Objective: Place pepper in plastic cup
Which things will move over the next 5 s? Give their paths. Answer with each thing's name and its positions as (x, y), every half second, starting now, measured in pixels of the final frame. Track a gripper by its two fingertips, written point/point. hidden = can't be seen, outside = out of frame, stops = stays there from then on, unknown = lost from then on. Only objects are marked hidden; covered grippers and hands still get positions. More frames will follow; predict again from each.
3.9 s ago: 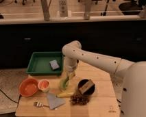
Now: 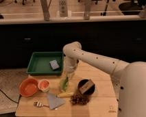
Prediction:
green pepper: (66, 84) (74, 85) stops
robot's right gripper: (71, 83)/(64, 77) (73, 84)/(63, 76) (75, 85)/(63, 76) stops

